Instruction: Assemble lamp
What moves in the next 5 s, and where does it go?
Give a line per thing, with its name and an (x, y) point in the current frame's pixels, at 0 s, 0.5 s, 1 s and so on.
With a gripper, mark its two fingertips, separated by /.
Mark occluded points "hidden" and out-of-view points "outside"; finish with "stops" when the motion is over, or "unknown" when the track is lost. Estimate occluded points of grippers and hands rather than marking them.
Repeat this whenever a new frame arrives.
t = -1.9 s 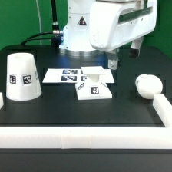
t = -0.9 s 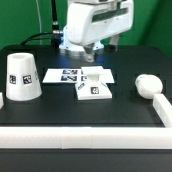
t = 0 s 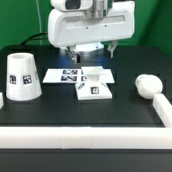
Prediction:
white square lamp base: (94, 85) (94, 85) (94, 85) (93, 85) (93, 86) (100, 90) (119, 102) (138, 114) (145, 117) (147, 118) (147, 118)
gripper: (79, 62)/(105, 58) (79, 64)/(108, 61) (79, 72)/(106, 70) (78, 76)/(104, 73) (81, 76)/(101, 74) (86, 79)/(107, 76) (105, 91)/(129, 88) (124, 103)/(151, 100) (134, 108)/(163, 106) (131, 109)/(167, 105) (124, 91)/(160, 88)

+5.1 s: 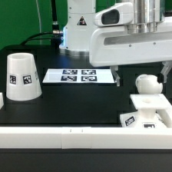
white lamp bulb: (149, 86) (149, 86) (149, 86) (149, 86) (149, 86) (149, 86) (149, 86) (149, 86) (148, 81) (143, 62) (142, 62)
gripper: (124, 86)/(158, 83) (140, 72)/outside (137, 73)/(168, 71) (138, 75)/(169, 73) (136, 74)/(166, 73) (135, 79)/(163, 78) (134, 87)/(162, 86) (136, 90)/(158, 89) (136, 88)/(159, 87) (130, 66)/(155, 62) (129, 69)/(153, 64)

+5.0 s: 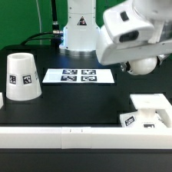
white square lamp base: (147, 118) (147, 118) (147, 118) (147, 118) (147, 118) (147, 118) (147, 118) (144, 117) (144, 116) stops
white lamp bulb: (142, 62) (146, 51) (144, 60) (146, 50) (147, 53) (152, 57) (153, 62) (153, 70) (153, 74) (153, 75) (151, 75)
gripper: (129, 69)/(153, 64) (132, 58)/(159, 53) (131, 61)/(159, 58) (133, 50)/(162, 48) (134, 53)/(162, 50) (138, 58)/(167, 55) (139, 64)/(168, 61) (141, 70)/(170, 66) (140, 75)/(168, 71) (139, 75)/(170, 71) (138, 71)/(170, 67)

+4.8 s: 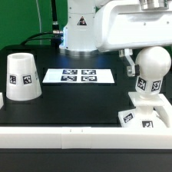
gripper: (138, 75)/(170, 71) (138, 60)/(170, 57) (137, 65)/(169, 60) (134, 69)/(166, 62) (137, 70)/(163, 64) (135, 69)/(165, 64) (133, 67)/(166, 67) (137, 66)/(166, 71) (137, 66)/(168, 72) (135, 67)/outside (132, 70)/(170, 67)

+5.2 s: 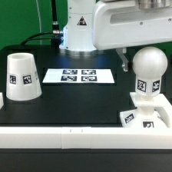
gripper: (132, 70)/(170, 65) (134, 72)/(165, 62) (140, 74)/(160, 63) (150, 75)/(154, 63) (156, 77)/(144, 64) (156, 77)/(136, 65) (153, 76)/(136, 65) (145, 76)/(139, 65) (137, 74)/(149, 66) (133, 72)/(157, 67) (133, 70)/(163, 68)

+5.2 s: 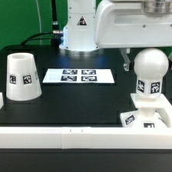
gripper: (133, 70)/(164, 69) (136, 67)/(167, 71) (143, 66)/(168, 73) (143, 65)/(170, 74) (137, 66)/outside (134, 69)/outside (135, 72)/(167, 63) (138, 74)/(160, 63) (146, 75)/(155, 63) (154, 78)/(148, 65) (159, 79)/(140, 68)

